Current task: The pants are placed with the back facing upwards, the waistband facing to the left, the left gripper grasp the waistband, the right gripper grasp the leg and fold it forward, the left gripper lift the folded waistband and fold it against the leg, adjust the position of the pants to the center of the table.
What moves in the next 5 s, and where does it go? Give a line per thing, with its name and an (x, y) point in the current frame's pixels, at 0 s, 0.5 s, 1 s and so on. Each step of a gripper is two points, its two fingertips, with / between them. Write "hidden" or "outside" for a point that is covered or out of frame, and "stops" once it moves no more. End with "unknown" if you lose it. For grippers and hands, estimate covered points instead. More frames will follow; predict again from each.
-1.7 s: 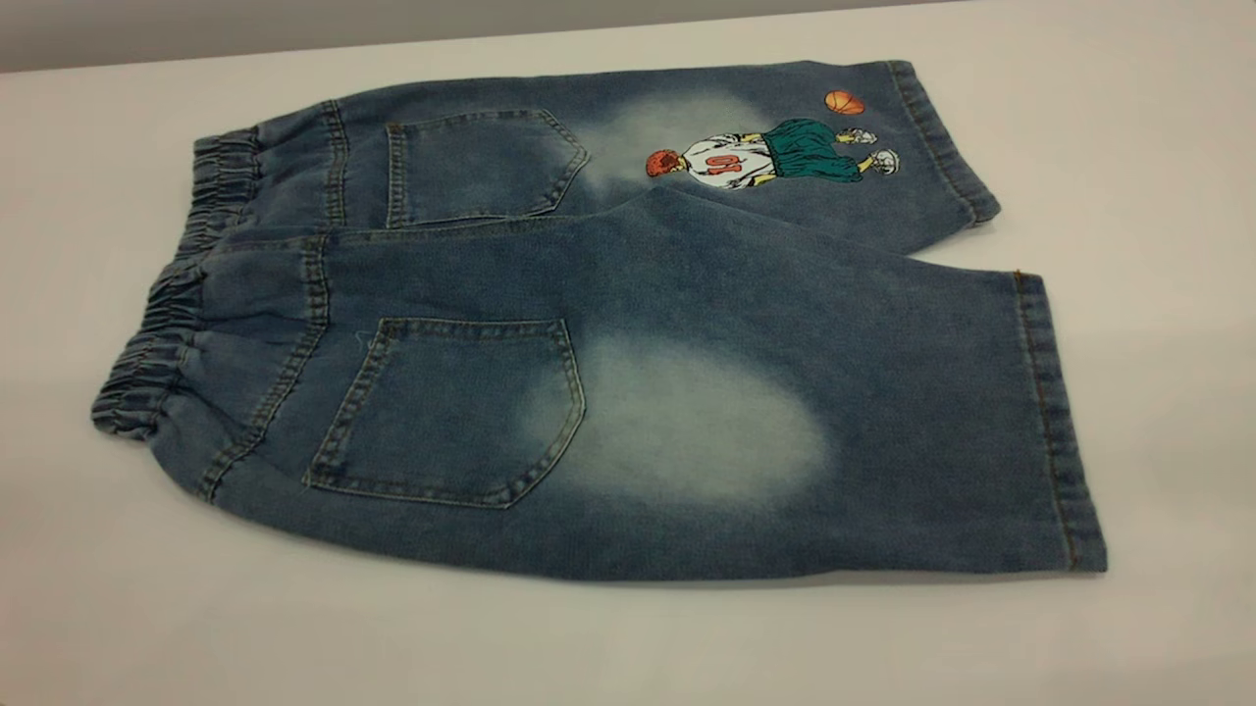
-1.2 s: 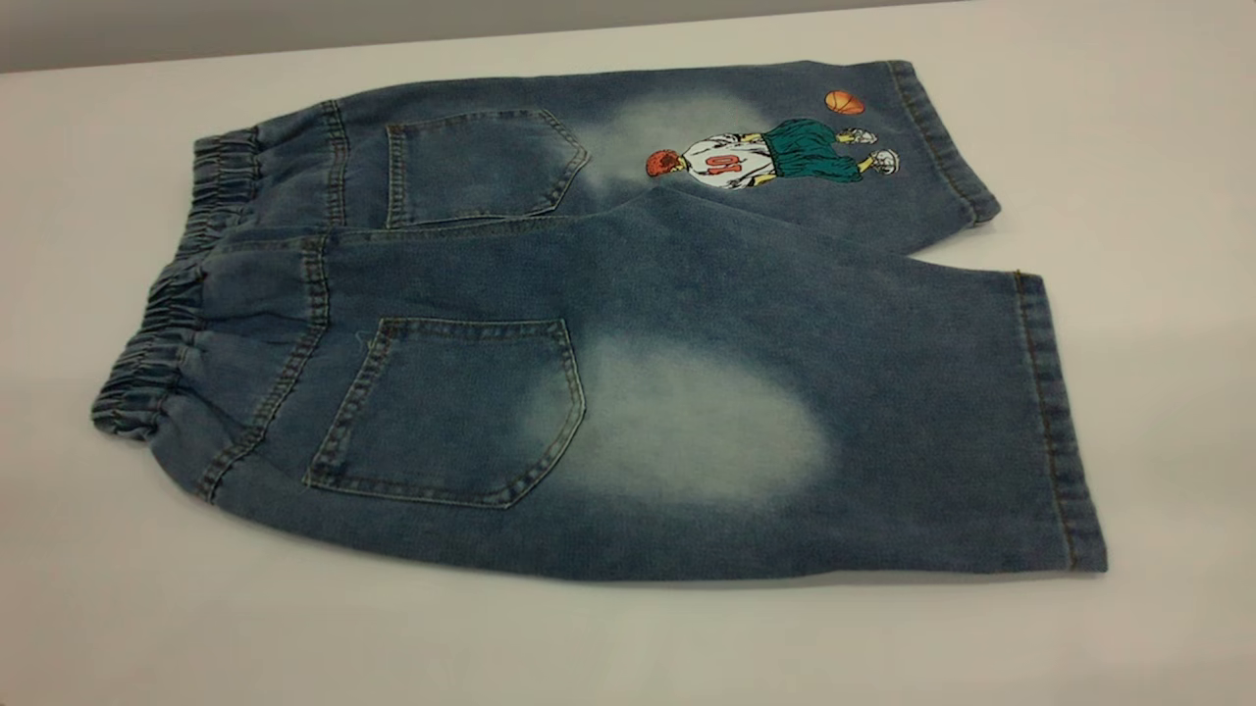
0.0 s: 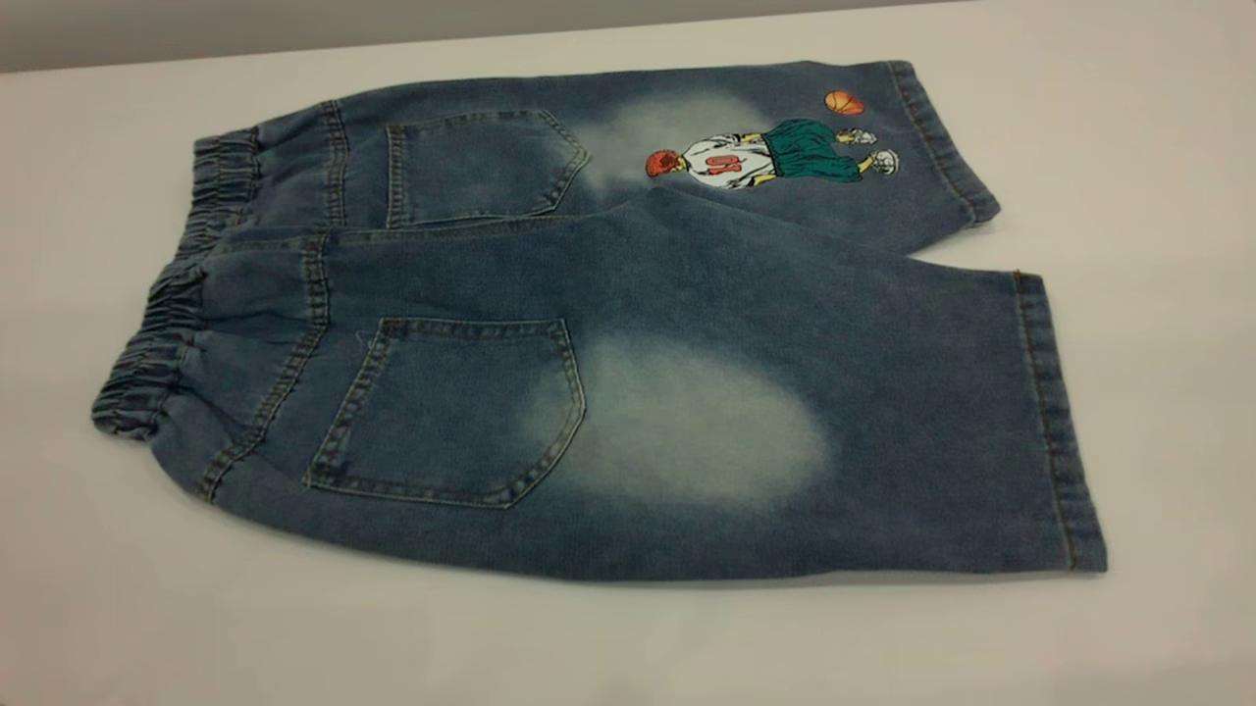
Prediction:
right gripper: outside outside outside outside outside (1126, 384)/(1193, 470) (1117, 467)/(1185, 558) (1087, 497)/(1149, 598) (1065, 475)/(1119, 577) (1042, 468)/(1096, 567) (997, 440)/(1047, 537)

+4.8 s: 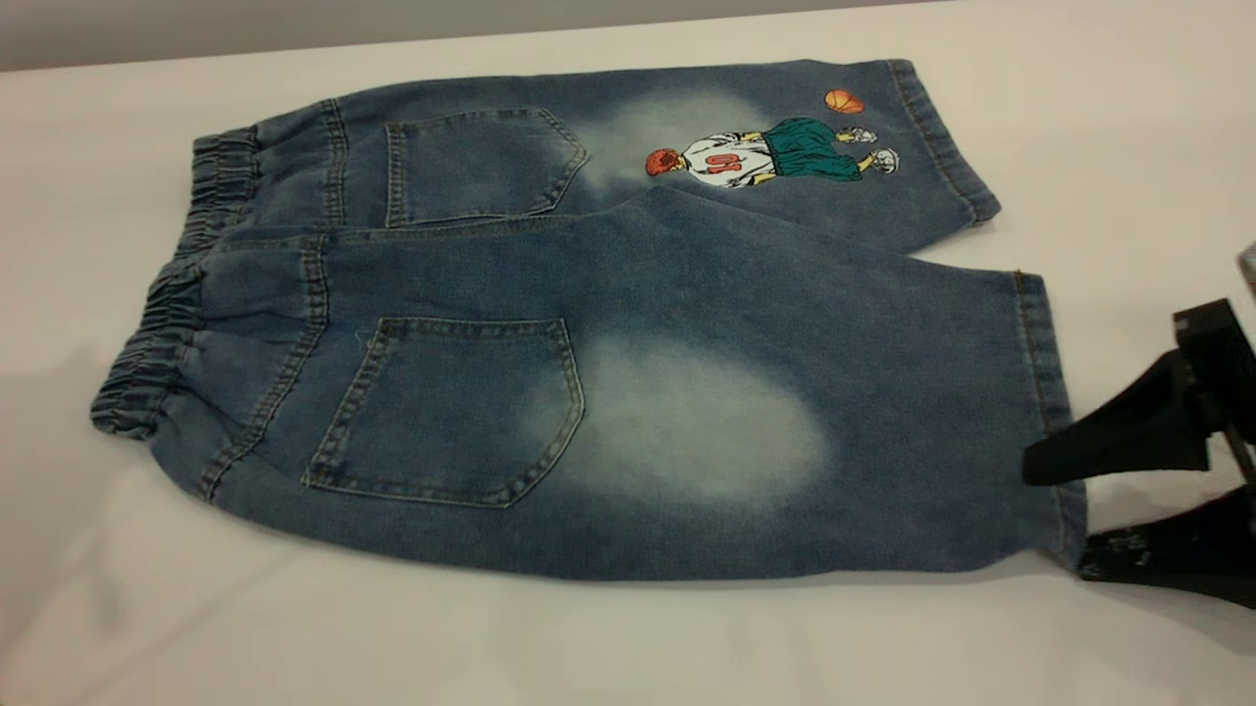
blue denim pants: (608, 328) (608, 328) (608, 328) (608, 328) (608, 328) (608, 328) (608, 328) (602, 325) (580, 299) (578, 257) (597, 209)
left gripper: outside outside outside outside (93, 225)/(13, 247) (167, 315)/(50, 337) (184, 367)/(79, 390) (180, 405)/(120, 422) (148, 366)/(134, 376) (182, 260)/(169, 270) (236, 162)/(223, 171)
right gripper: (1026, 465)/(1081, 561) (988, 423)/(1037, 523) (1006, 455)/(1034, 514) (1020, 482)/(1032, 510) (1020, 482)/(1032, 510) (1020, 482)/(1032, 510) (1019, 481)/(1031, 509) (1017, 479)/(1029, 506) (1015, 418)/(1026, 445) (1023, 299)/(1034, 321) (1039, 188)/(1049, 207)

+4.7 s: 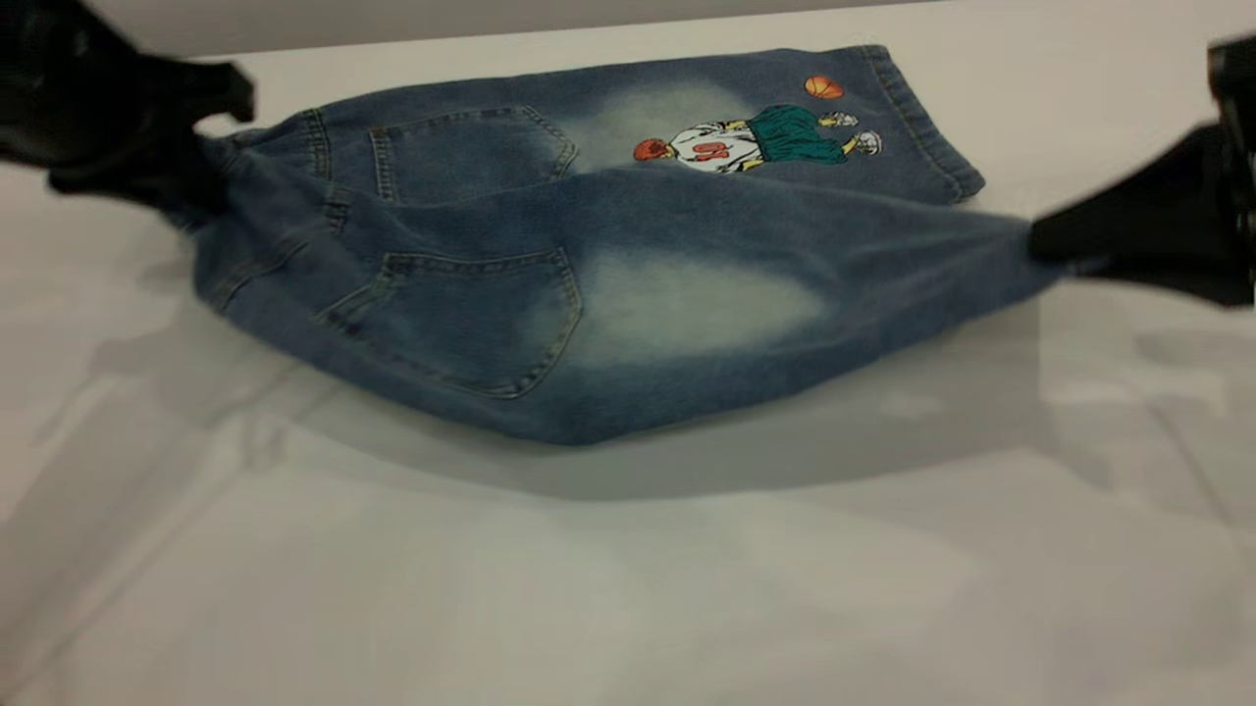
blue denim pants: (587, 237) (604, 186) (622, 135) (630, 104) (626, 101) (622, 109) (609, 135) (609, 165) (595, 177) (585, 175) (583, 175)
left gripper: (222, 202)/(208, 212) (248, 131)/(234, 140) (274, 60)/(260, 68) (298, 15)/(284, 21) (319, 4)/(305, 5) (310, 38)/(296, 42) (273, 90)/(259, 98) (268, 102)/(245, 112) (291, 63)/(225, 85) (196, 54)/(101, 63) (163, 102)/(68, 111)
right gripper: (1030, 239)/(1040, 259) (1046, 148)/(1055, 166) (1062, 57)/(1071, 74) (1047, 4)/(1055, 19) (991, 1)/(1001, 14) (962, 0)/(972, 8) (944, 2)/(954, 9) (943, 13)/(962, 32) (930, 7)/(984, 35) (897, 1)/(952, 8) (835, 7)/(897, 30)

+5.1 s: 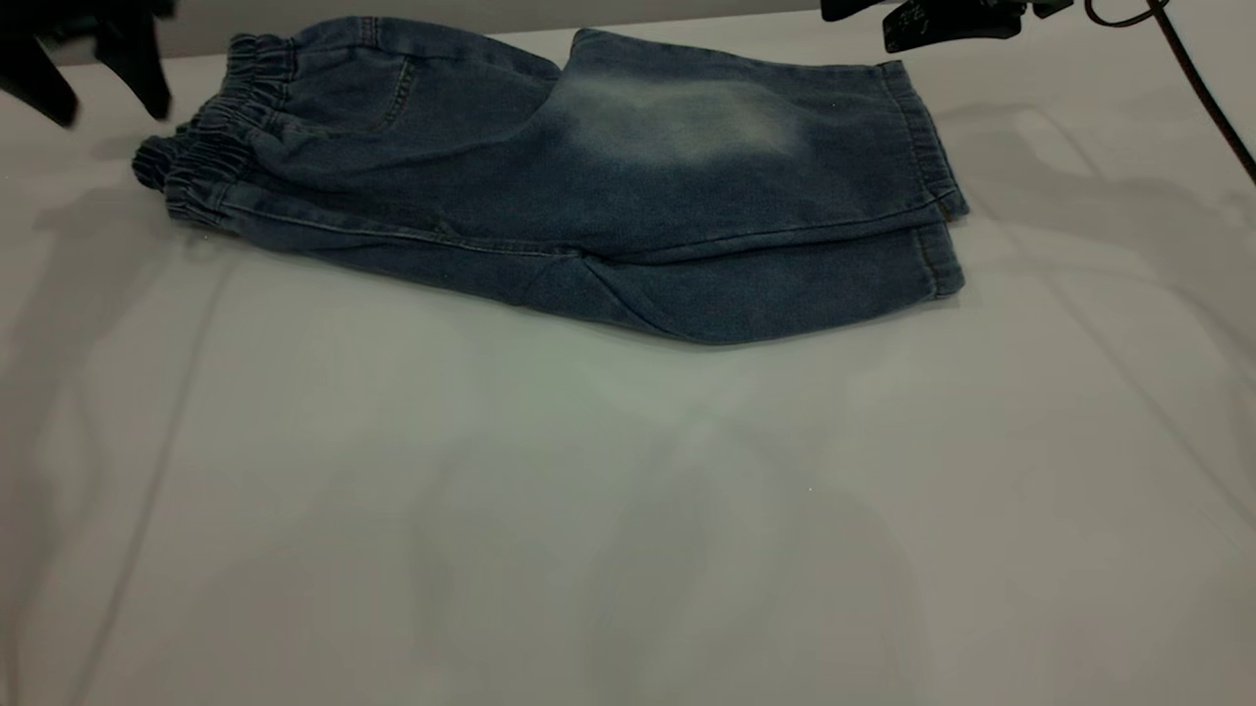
blue denim pants: (583, 175) (591, 175) (599, 175) (603, 174) (603, 171) (603, 170) (603, 169) (653, 171) (665, 169) stops
left gripper: (161, 112)/(67, 122) (202, 133)/(126, 152) (243, 155)/(185, 182) (214, 138)/(200, 150) (204, 73)/(188, 84) (209, 62)/(194, 73) (218, 43)/(202, 53) outside outside outside outside
right gripper: (824, 8)/(887, 35) (824, 15)/(887, 43) (824, 22)/(887, 51) (780, 18)/(845, 45) (640, 27)/(712, 35) (620, 126)/(692, 116) (636, 190)/(704, 167) (626, 190)/(697, 170) (630, 129)/(703, 102) (756, 22)/(829, 20) (824, 106)/(898, 95)

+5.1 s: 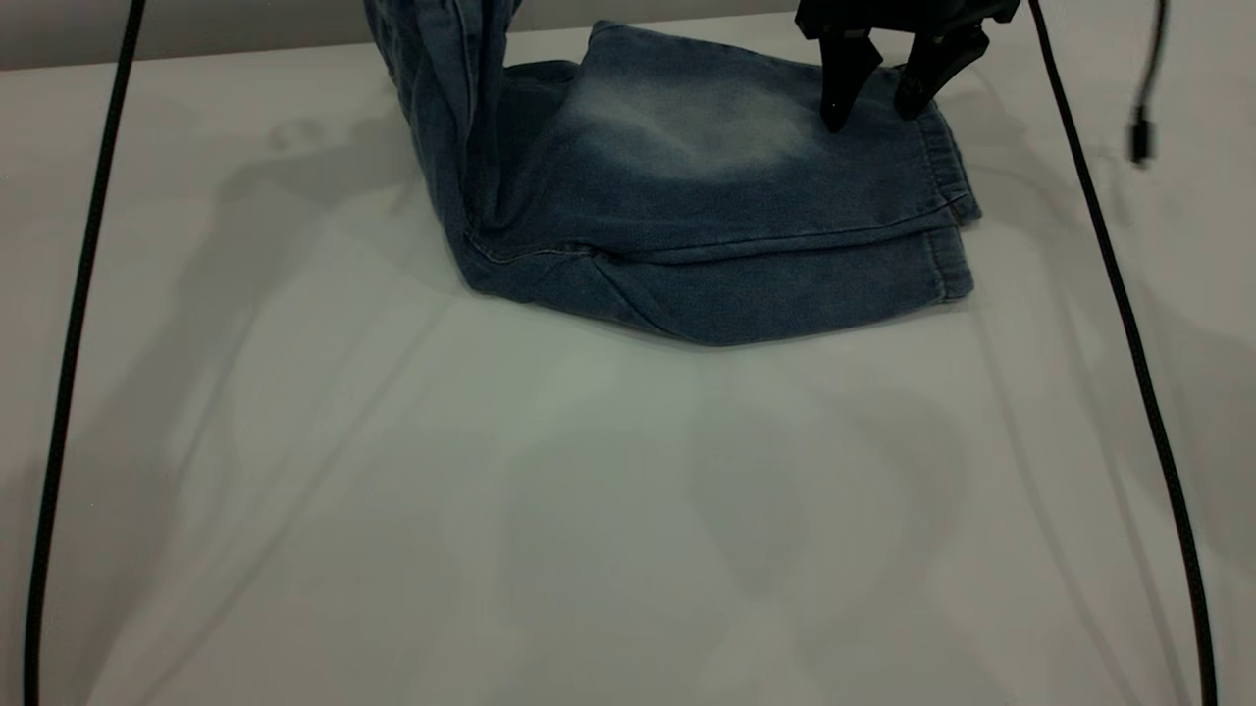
blue denim pants: (669, 169) (717, 172) (746, 175) (752, 176) (748, 178) (748, 185) (748, 186) (747, 191) (746, 196) (736, 208) (732, 212)
left gripper: outside outside outside outside outside outside outside outside (709, 200)/(638, 182) (699, 214)/(624, 198) (693, 150)/(612, 128)
right gripper: (832, 128)/(907, 114) (832, 131)/(903, 116) (839, 118)/(911, 102) (850, 100)/(922, 82) outside outside outside outside outside outside outside

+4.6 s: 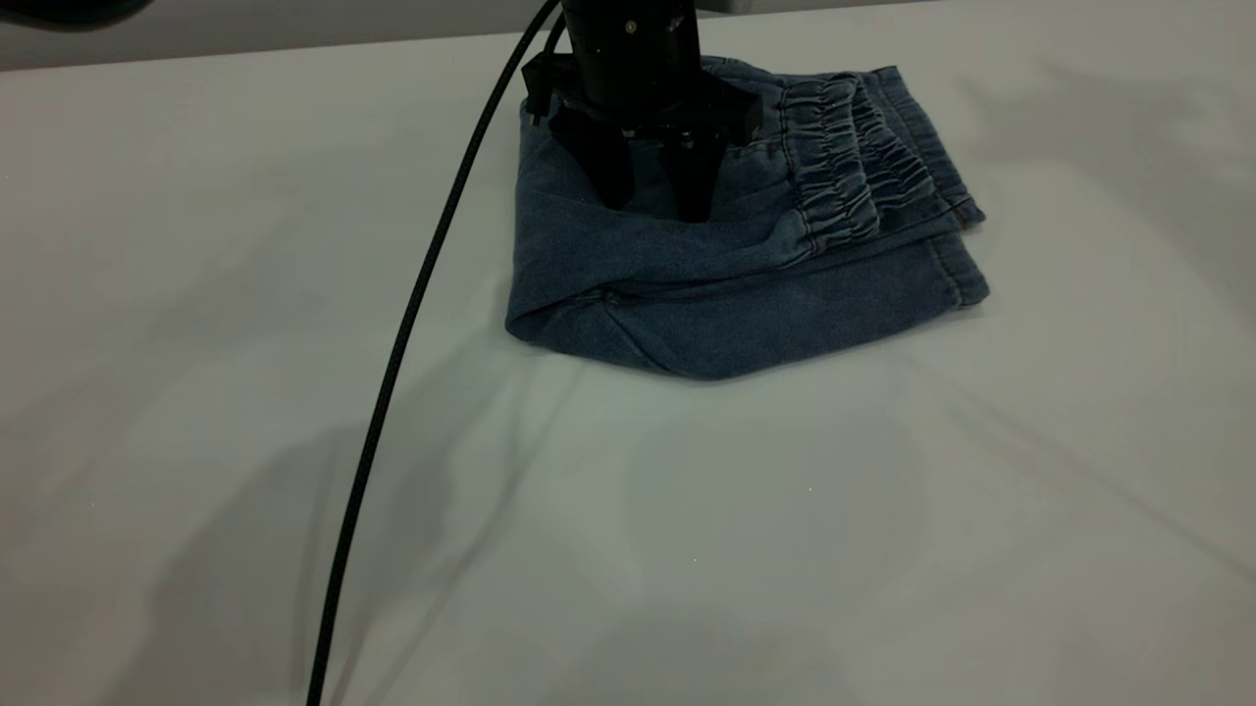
left gripper: (695, 220)/(618, 204) (692, 123)/(610, 99) outside outside outside outside outside outside outside outside outside

